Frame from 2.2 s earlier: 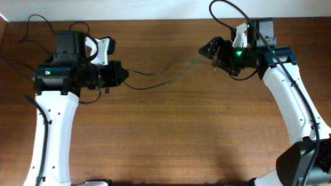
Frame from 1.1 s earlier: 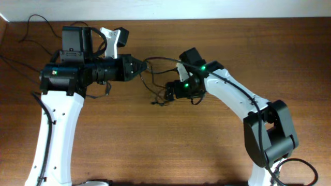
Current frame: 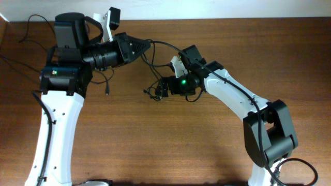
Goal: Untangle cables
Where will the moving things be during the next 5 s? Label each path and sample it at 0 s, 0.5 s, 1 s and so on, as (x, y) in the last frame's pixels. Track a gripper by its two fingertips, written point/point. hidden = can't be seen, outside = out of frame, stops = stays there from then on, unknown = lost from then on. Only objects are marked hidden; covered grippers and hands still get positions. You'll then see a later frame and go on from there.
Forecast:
thin black USB cable: (154, 78) (158, 75) (159, 84) (157, 85) (166, 81) (163, 76) (163, 70) (165, 65) (175, 57) (175, 62) (159, 88)
robot's left gripper: (148, 44)/(148, 44) (150, 41)/(150, 41) (101, 67)/(101, 67) (128, 74)/(144, 72) (107, 82)/(128, 72) (150, 79)/(165, 74) (157, 78)/(166, 77) (164, 81)/(172, 80) (170, 75)/(170, 74) (151, 64)/(160, 61) (150, 67)/(160, 63)
robot's right gripper: (156, 93)/(175, 91) (162, 94)/(171, 94) (180, 86)/(180, 86) (178, 81)/(178, 81) (183, 82)/(183, 82) (168, 68)/(168, 69) (168, 67)/(168, 67) (167, 67)/(168, 67) (169, 68)/(169, 68) (172, 72)/(172, 72) (165, 93)/(165, 93)

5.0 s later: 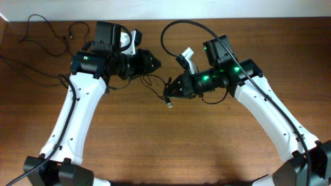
thin black USB cable: (159, 88) (165, 84) (165, 84) (156, 84) (158, 86) (160, 87) (159, 88) (160, 93) (160, 87) (166, 86) (171, 84)
robot's left gripper: (150, 67)/(160, 63) (153, 74)/(164, 70) (165, 74)/(172, 69) (158, 72)/(158, 72) (160, 72)/(160, 72) (160, 71)/(160, 71) (158, 71)/(158, 71) (140, 73)/(143, 70) (145, 77)/(149, 73) (158, 76)/(164, 72) (160, 71)/(167, 74)
robot's right gripper: (165, 93)/(165, 93) (173, 86)/(173, 86) (165, 88)/(165, 88) (189, 88)/(193, 89) (170, 84)/(178, 86) (158, 90)/(166, 89) (161, 86)/(162, 86) (164, 91)/(164, 91) (165, 77)/(165, 77) (168, 74)/(168, 74) (172, 75)/(172, 75)

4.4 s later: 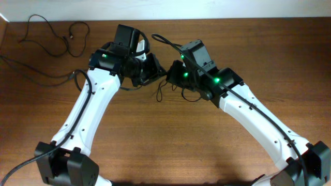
thin black USB cable: (164, 86) (170, 84) (174, 85) (173, 89) (173, 93) (176, 96) (179, 90) (178, 87) (176, 86) (174, 86) (173, 86)
robot's left gripper: (160, 76)/(165, 72) (153, 71)/(162, 72) (166, 71)/(172, 76) (168, 72)/(171, 74) (170, 78)/(171, 79) (172, 80)/(172, 80) (168, 75)/(168, 75) (166, 75)/(166, 75) (164, 72)/(164, 72) (159, 71)/(159, 71) (159, 70)/(159, 70)
robot's right gripper: (169, 74)/(169, 74) (171, 75)/(172, 75) (176, 72)/(176, 72) (173, 75)/(174, 75) (172, 74)/(172, 74) (181, 78)/(181, 78) (193, 77)/(196, 79) (177, 73)/(186, 77) (172, 78)/(180, 80) (173, 83)/(173, 83) (166, 80)/(174, 81)

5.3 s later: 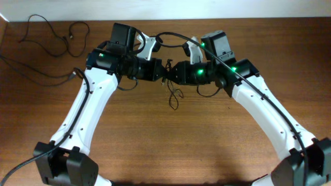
thin black USB cable: (172, 86) (166, 84) (159, 93) (159, 87) (161, 79) (133, 81) (141, 86) (171, 85) (163, 80) (160, 72) (162, 68)
robot's left gripper: (165, 72)/(165, 72) (161, 68)/(161, 68) (133, 68)/(138, 68) (118, 68)/(124, 67) (108, 70)/(108, 70) (100, 69)/(100, 69) (130, 65)/(130, 65) (157, 59)/(157, 59) (146, 51)/(146, 51) (147, 50)/(147, 50) (144, 51)/(144, 51)
robot's right gripper: (166, 76)/(173, 76) (161, 81)/(166, 81) (164, 82)/(164, 82) (179, 76)/(179, 76) (188, 70)/(188, 70) (194, 59)/(194, 59) (204, 60)/(210, 63) (178, 78)/(192, 81) (174, 85)/(197, 86) (177, 96)/(192, 90) (185, 87)/(197, 86)

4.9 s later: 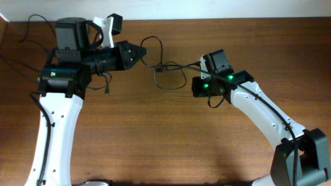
thin black USB cable: (162, 65) (160, 79) (158, 75) (163, 75) (176, 82) (189, 90) (184, 85) (156, 88) (159, 87) (162, 85) (166, 85)
robot's left gripper: (144, 50)/(144, 50) (144, 57)/(144, 57) (149, 55)/(149, 55) (151, 54)/(151, 54) (94, 69)/(94, 69) (99, 78)/(114, 69) (111, 78)/(136, 69) (130, 76)/(150, 69) (146, 73)/(146, 73) (150, 72)/(150, 72) (157, 76)/(157, 76)
robot's right gripper: (192, 88)/(196, 88) (175, 87)/(189, 85) (170, 92)/(183, 90) (175, 92)/(175, 92) (206, 90)/(206, 90) (220, 80)/(221, 80) (191, 71)/(191, 71) (170, 70)/(170, 70) stops

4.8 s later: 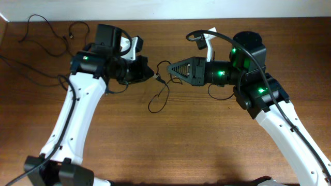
thin black USB cable: (164, 85) (170, 85) (174, 85) (170, 85) (171, 84) (171, 84) (166, 81) (160, 78) (170, 71) (160, 83) (149, 85)
robot's left gripper: (153, 73)/(153, 73) (157, 75)/(157, 75) (165, 76)/(165, 76) (161, 71)/(161, 71) (163, 73)/(163, 73) (157, 68)/(168, 62) (161, 73)/(169, 57) (158, 66)/(158, 65) (159, 56)/(159, 56) (158, 63)/(158, 63) (151, 66)/(151, 66)
robot's right gripper: (168, 69)/(168, 69) (168, 68)/(168, 68) (168, 68)/(168, 68) (169, 68)/(169, 68) (169, 68)/(169, 68) (175, 70)/(175, 70) (175, 69)/(175, 69) (161, 72)/(161, 72) (198, 74)/(201, 74) stops

